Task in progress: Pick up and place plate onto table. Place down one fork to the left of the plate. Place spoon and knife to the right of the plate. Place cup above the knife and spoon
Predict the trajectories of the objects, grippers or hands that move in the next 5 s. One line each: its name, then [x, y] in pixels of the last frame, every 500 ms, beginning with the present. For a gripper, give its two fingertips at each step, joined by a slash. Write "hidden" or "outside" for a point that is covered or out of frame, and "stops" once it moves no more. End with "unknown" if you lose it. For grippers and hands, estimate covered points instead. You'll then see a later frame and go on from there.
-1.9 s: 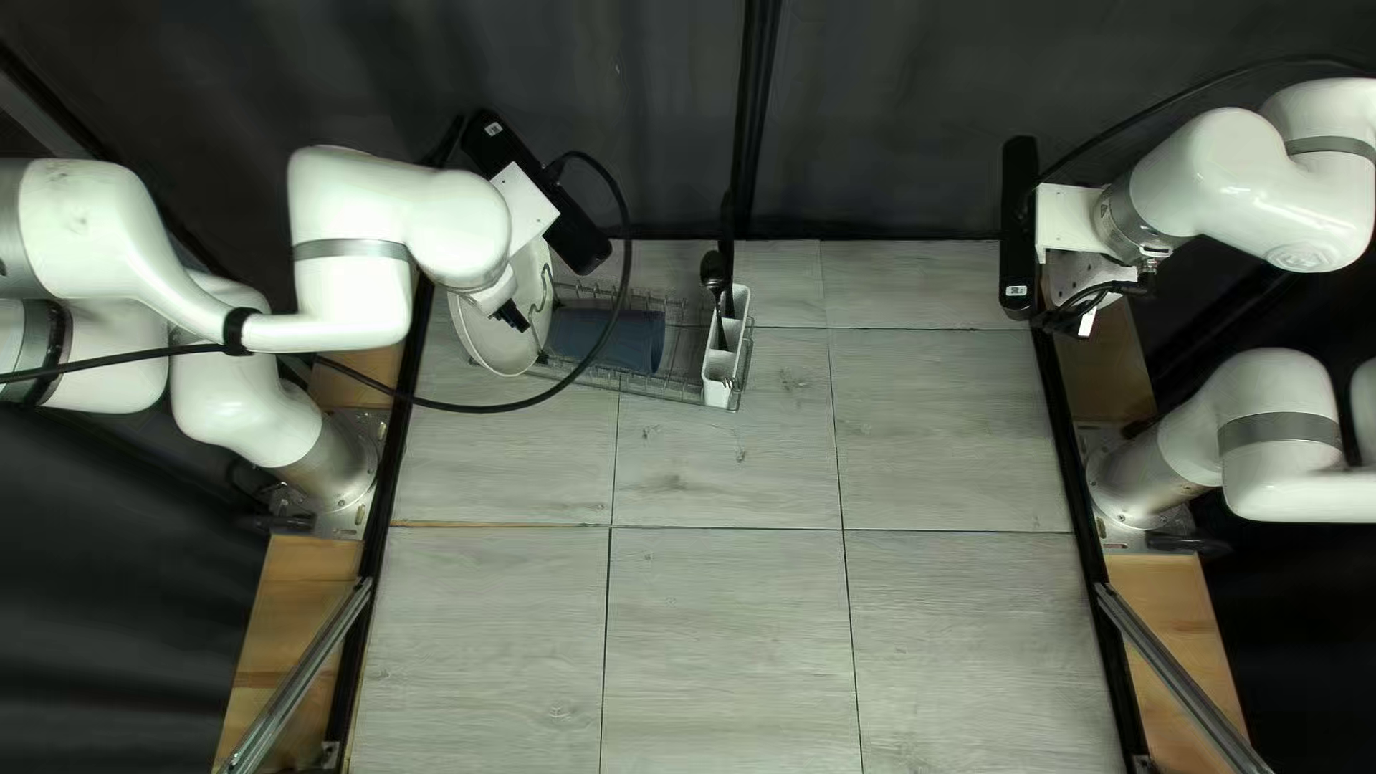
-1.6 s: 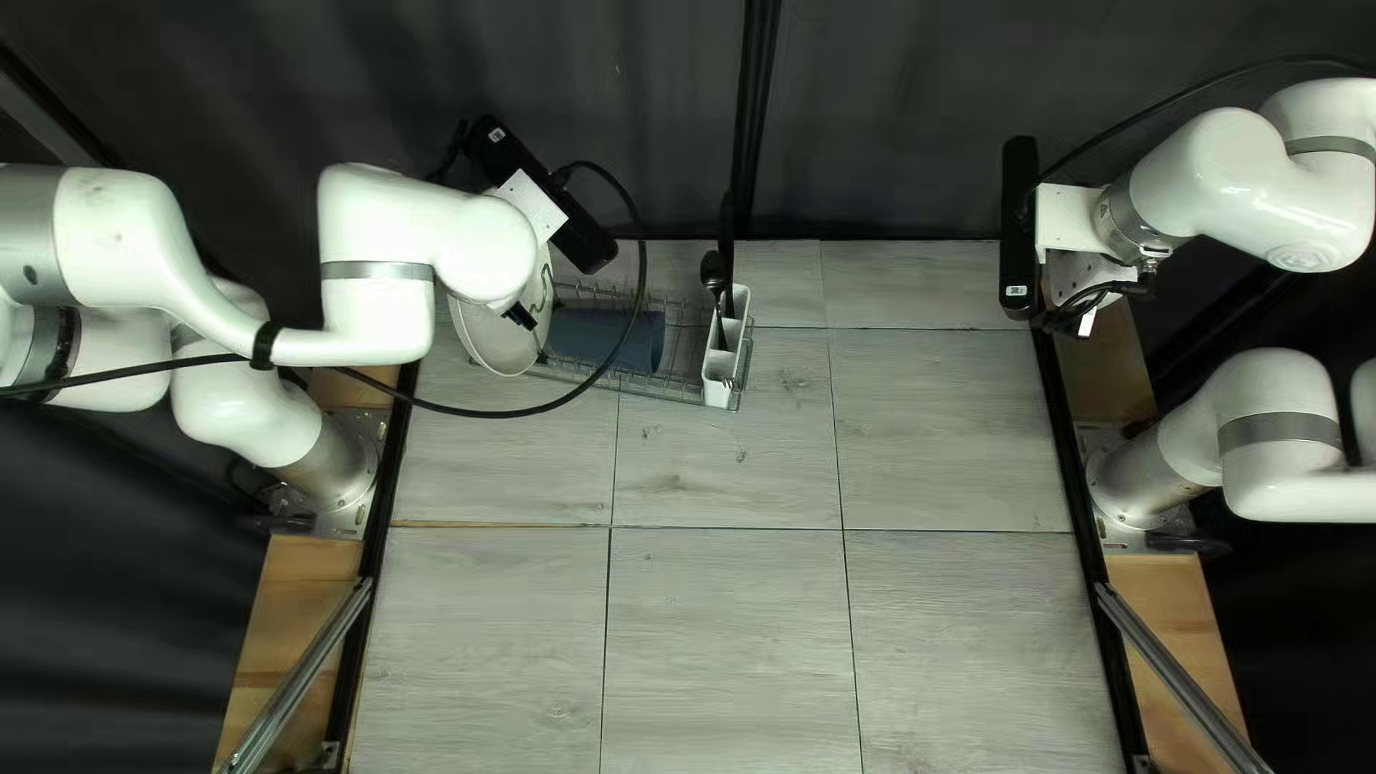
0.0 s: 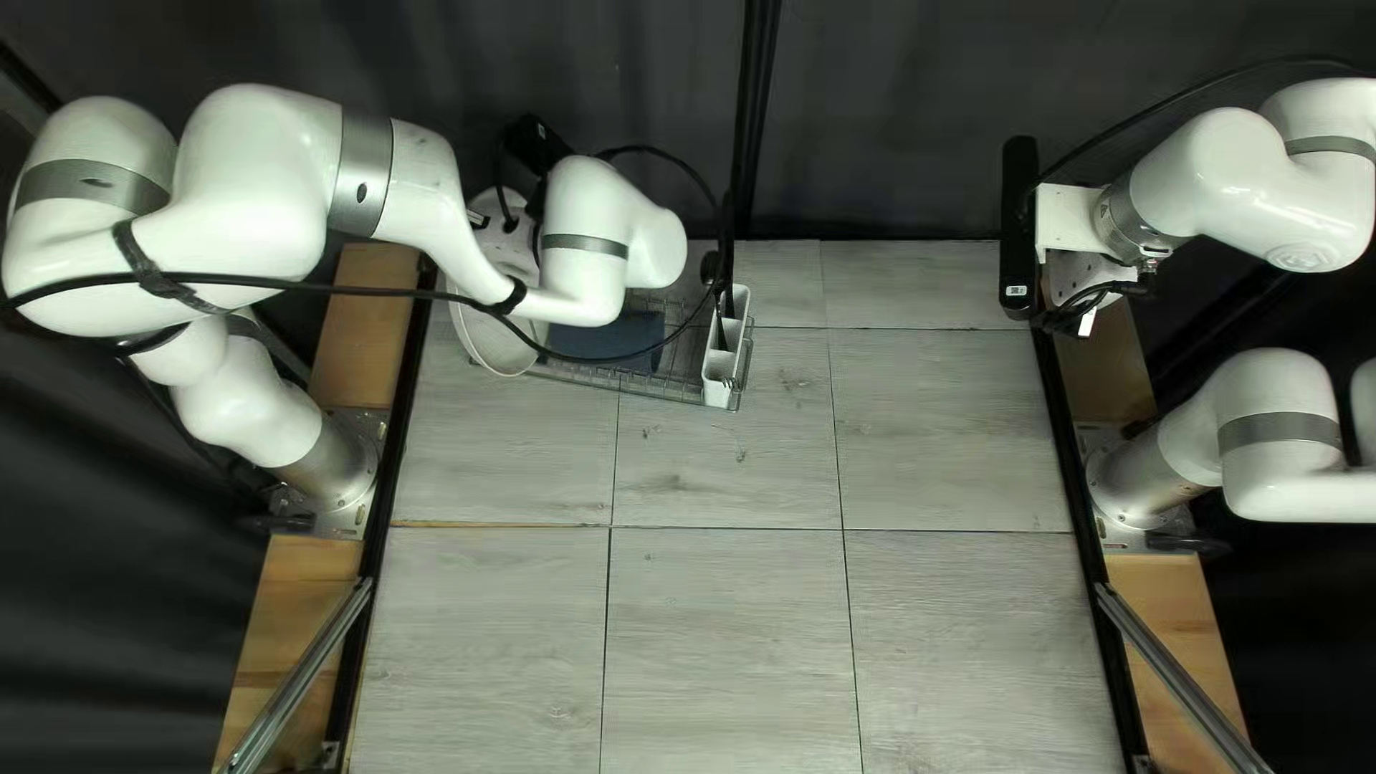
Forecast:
cream plate: [499, 301] [499, 301] [497, 303] [490, 311] [483, 315] [476, 284] [507, 332] [553, 397] [599, 463] [659, 531] [716, 576]
robot's left gripper: [431, 226]/[487, 262] [422, 222]/[475, 265] [445, 243]/[446, 243] [445, 243]/[445, 243] [438, 244]/[438, 244] [407, 211]/[407, 211] [423, 258]/[423, 258] [441, 324]/[441, 324] [475, 361]/[475, 361] [561, 475]/[561, 475] [617, 526]/[617, 526]

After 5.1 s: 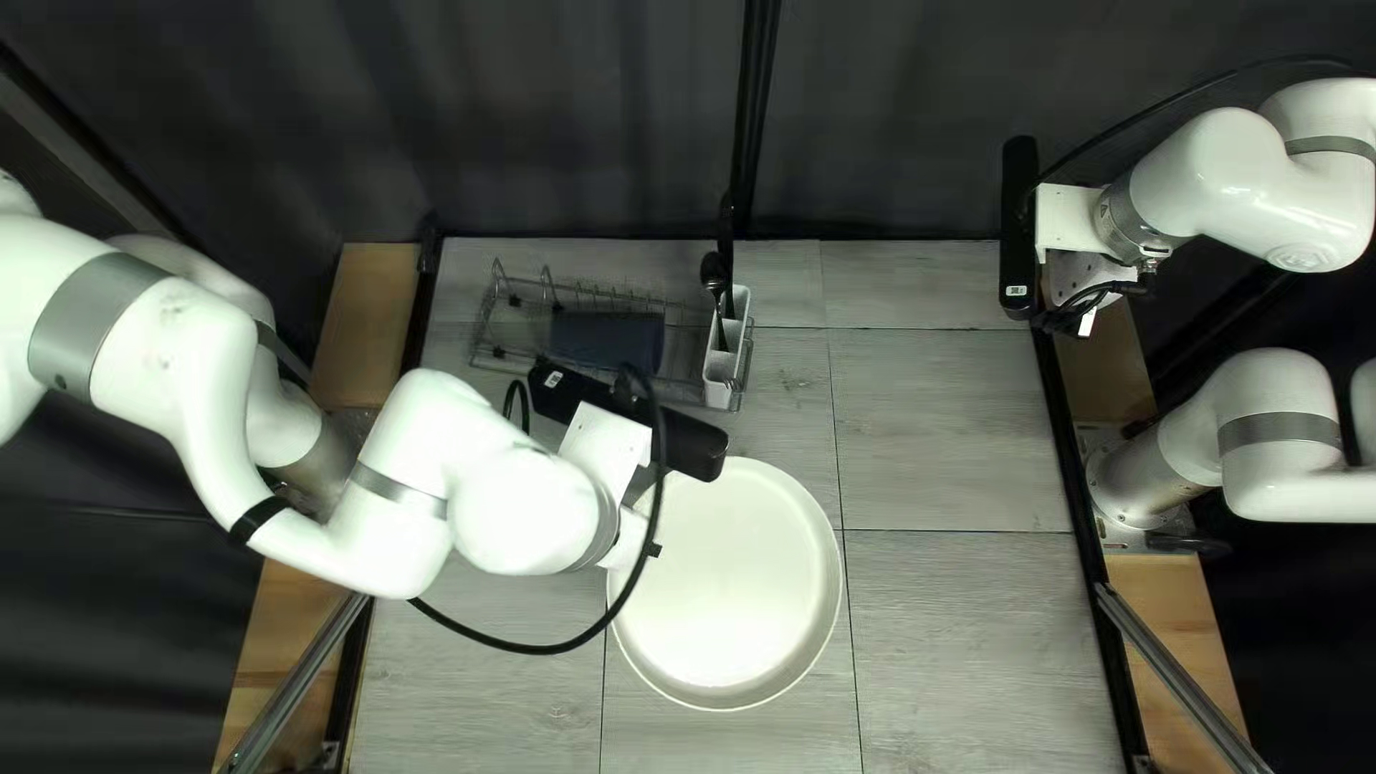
cream plate: [725, 583] [729, 595] [729, 617] stops
robot's left gripper: [619, 529]/[619, 529] [629, 547]/[629, 547] [632, 570]/[632, 570] [643, 574]/[643, 574] [599, 550]/[665, 576] [580, 487]/[647, 521] [568, 470]/[636, 505] [543, 380]/[582, 444] [542, 357]/[578, 422] [568, 317]/[587, 388] [581, 271]/[577, 340]

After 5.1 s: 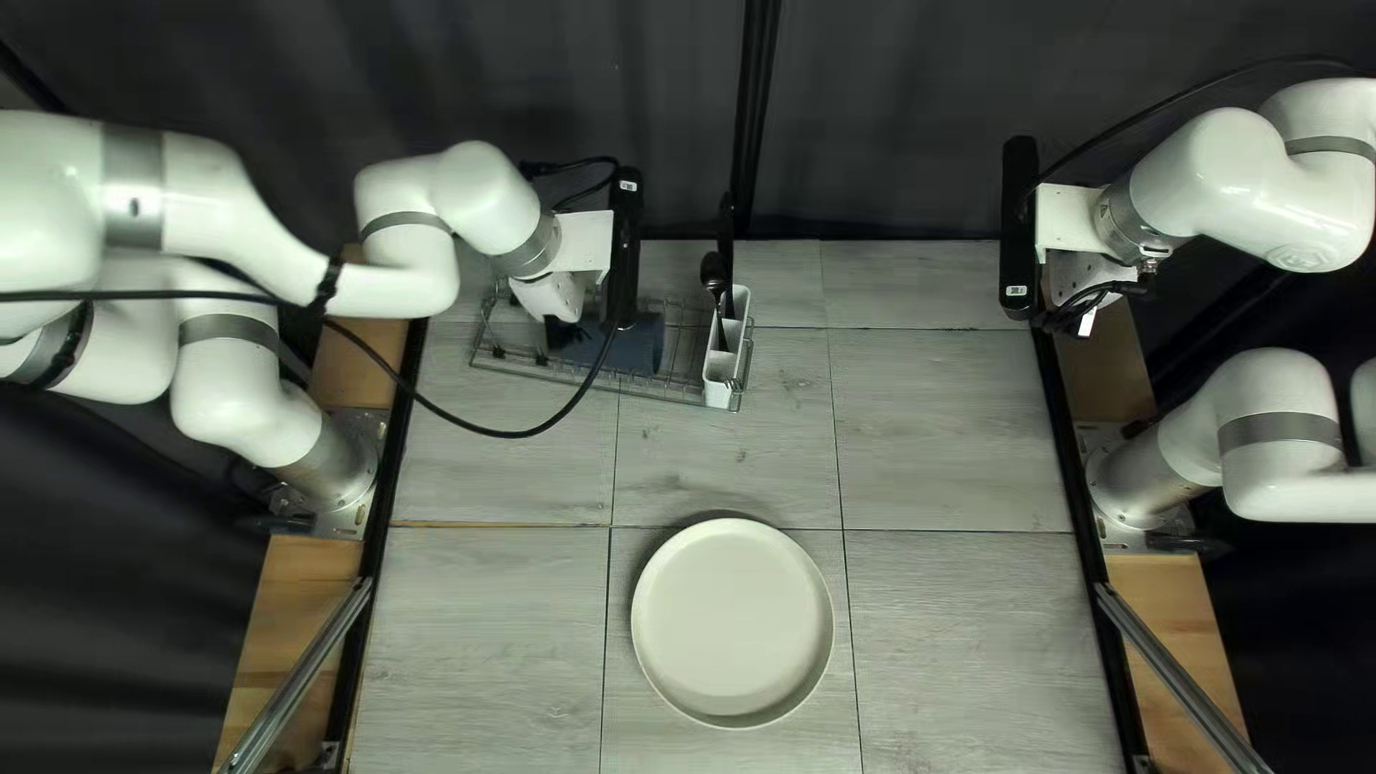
dark blue cup: [606, 340] [606, 340] [606, 340] [606, 340] [606, 338] [606, 330] [611, 357] [625, 408] [631, 430] stops
robot's left gripper: [583, 269]/[578, 338] [604, 282]/[598, 344] [603, 300]/[596, 358] [602, 301]/[594, 358] [596, 328]/[595, 335] [591, 315]/[591, 315] [589, 369]/[589, 369] [606, 409]/[606, 409] [598, 441]/[598, 441] stops
robot's right gripper: [1046, 318]/[1046, 243] [1046, 318]/[1046, 243] [1046, 318]/[1046, 243] [1046, 318]/[1046, 243] [1046, 318]/[1046, 243] [1046, 318]/[1046, 243] [1046, 318]/[1046, 243] [1046, 318]/[1046, 243] [1046, 318]/[1046, 243] [1046, 318]/[1046, 243] [1058, 414]/[1043, 334]

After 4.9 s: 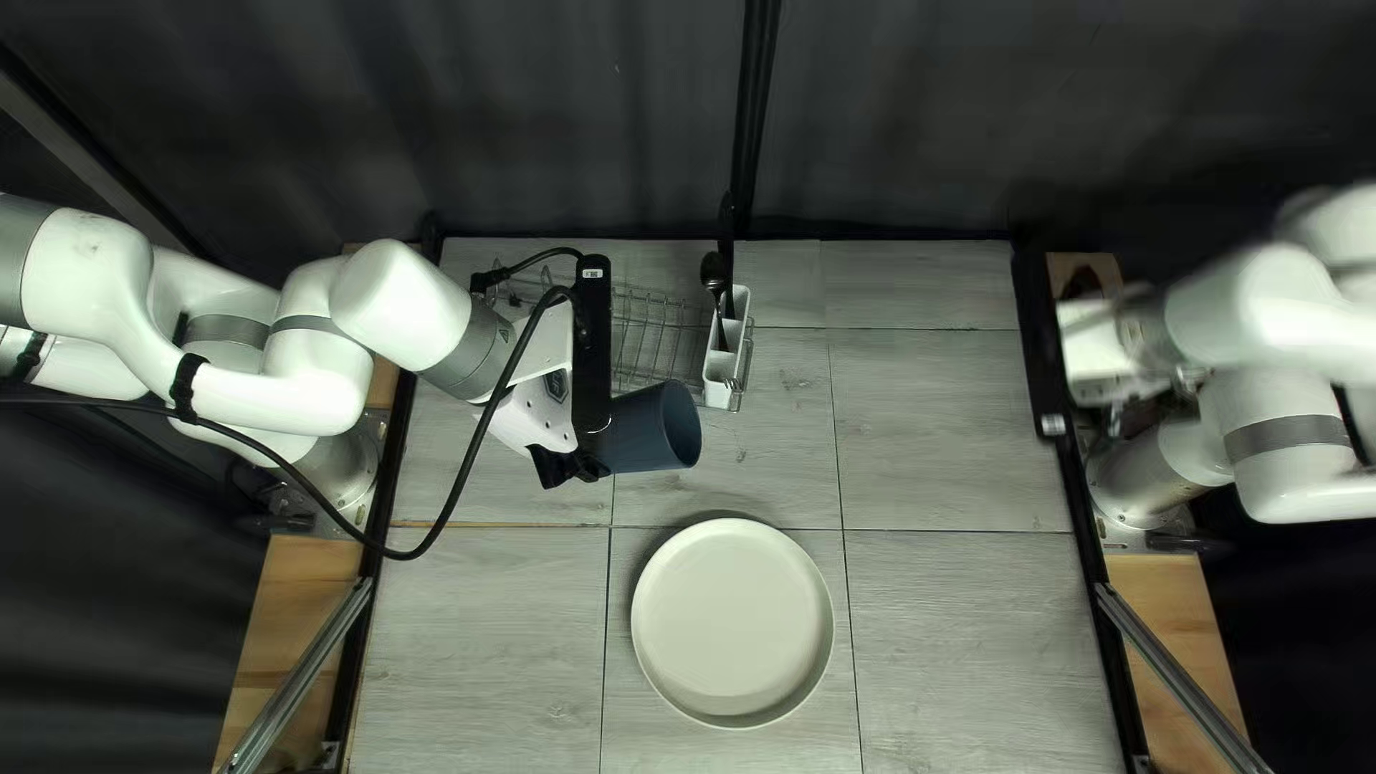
dark blue cup: [630, 432] [630, 432] [630, 432] [630, 432] [630, 432] [630, 432] [630, 432] [624, 449] [656, 450] [746, 441] [822, 435]
robot's left gripper: [598, 442]/[598, 442] [598, 441]/[598, 441] [598, 441]/[598, 441] [598, 441]/[598, 441] [598, 441]/[598, 441] [598, 442]/[598, 442] [598, 442]/[598, 442] [593, 400]/[591, 477] stops
robot's right gripper: [1061, 399]/[1048, 319] [976, 468]/[951, 387] [912, 481]/[884, 402] [864, 498]/[835, 421] [794, 493]/[765, 417] [736, 504]/[706, 431] [673, 487]/[668, 477] [668, 482]/[668, 482] [696, 468]/[696, 468] [796, 456]/[796, 456] [869, 434]/[869, 434]

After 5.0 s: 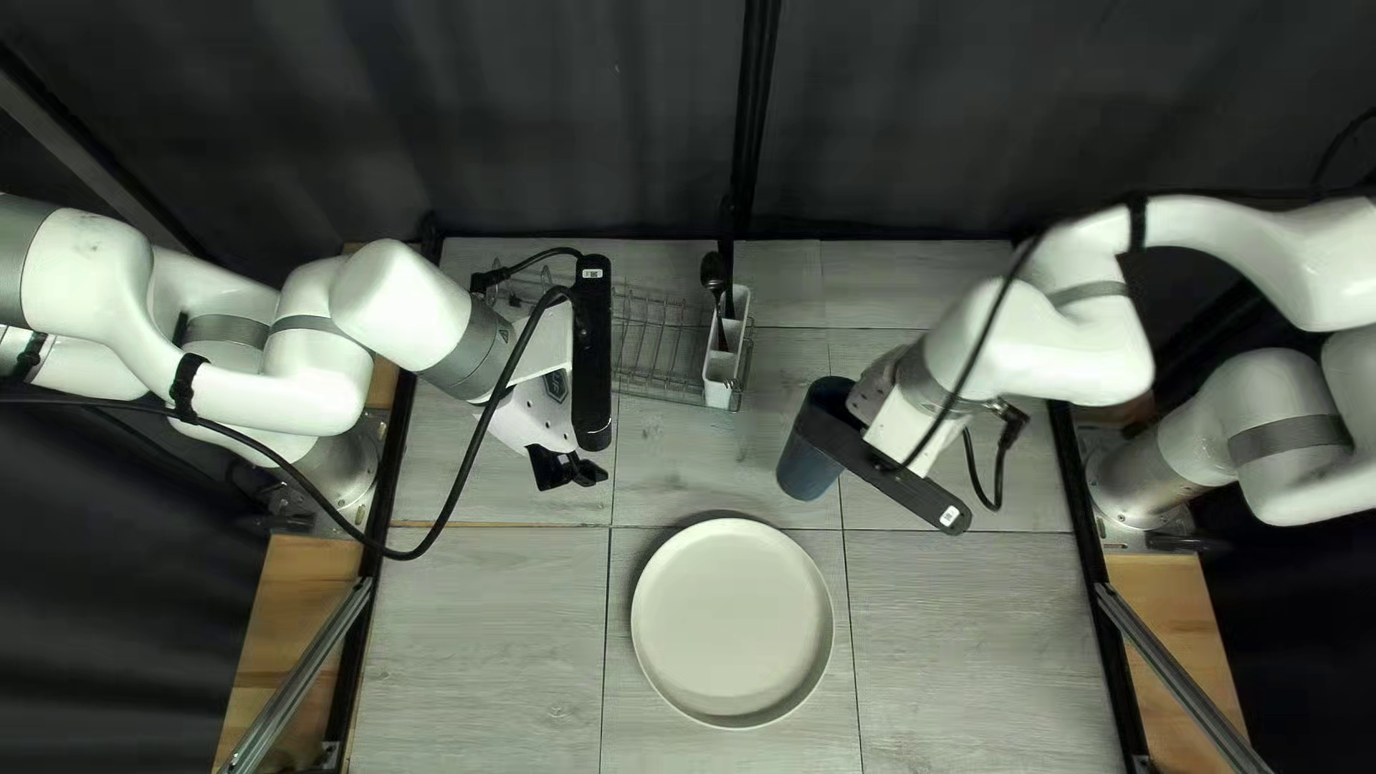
robot's left gripper: [593, 400]/[591, 477] [593, 400]/[591, 477] [593, 400]/[591, 477] [593, 400]/[591, 477] [593, 400]/[591, 477] [593, 400]/[591, 477] [593, 400]/[591, 477] [593, 400]/[591, 477] [602, 350]/[596, 435] [675, 327]/[665, 410] [724, 343]/[718, 419]
robot's right gripper: [868, 434]/[868, 434] [875, 425]/[875, 425] [867, 428]/[867, 428] [859, 437]/[859, 437] [889, 461]/[835, 407] [910, 414]/[865, 347] [999, 328]/[965, 250] stops

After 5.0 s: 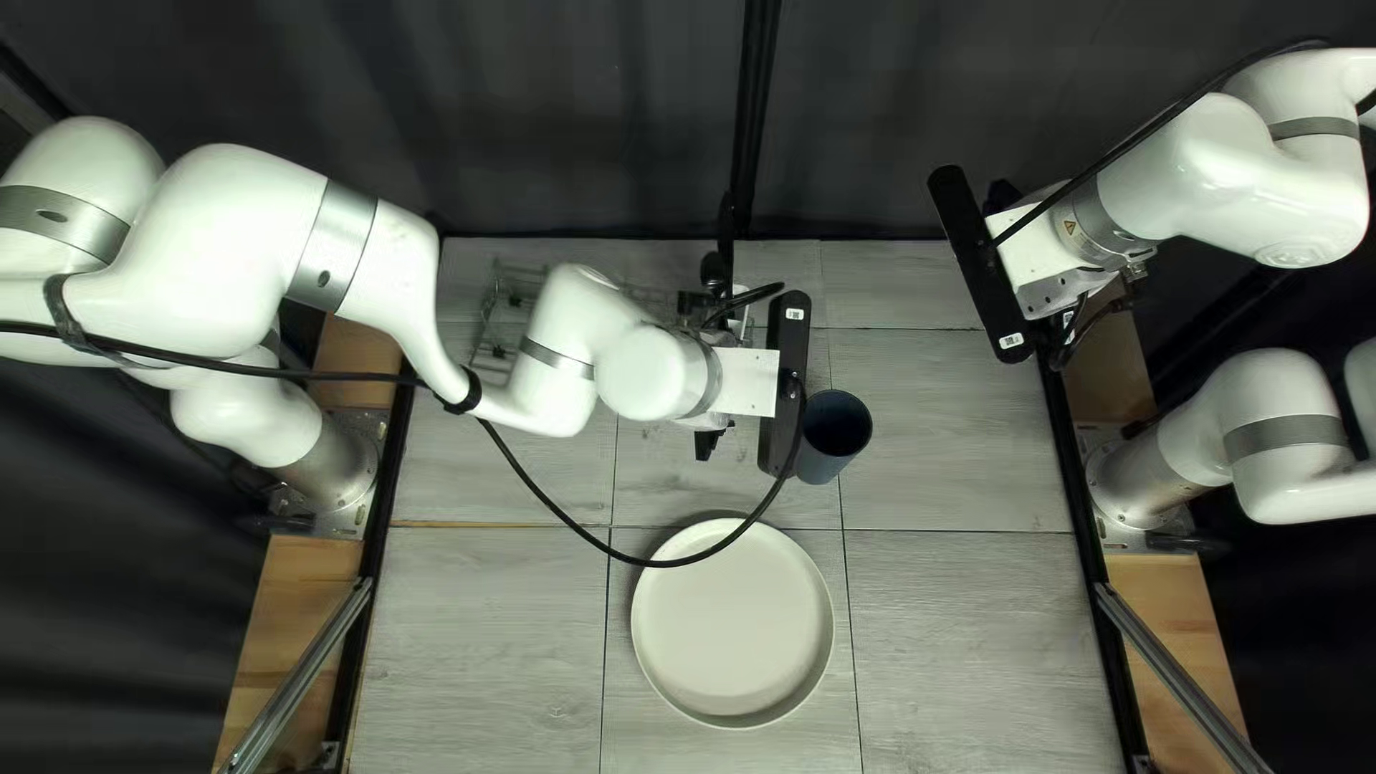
metal fork: hidden hidden hidden hidden [707, 411] [700, 394] [668, 404] [634, 454] [608, 547] [591, 607] [593, 613]
robot's left gripper: [723, 344]/[717, 420] [725, 358]/[718, 431] [726, 354]/[719, 426] [725, 387]/[725, 387] [723, 371]/[723, 371] [712, 341]/[712, 341] [661, 365]/[661, 365] [633, 412]/[633, 412] [604, 490]/[604, 490] [600, 551]/[600, 551] [601, 551]/[601, 551]

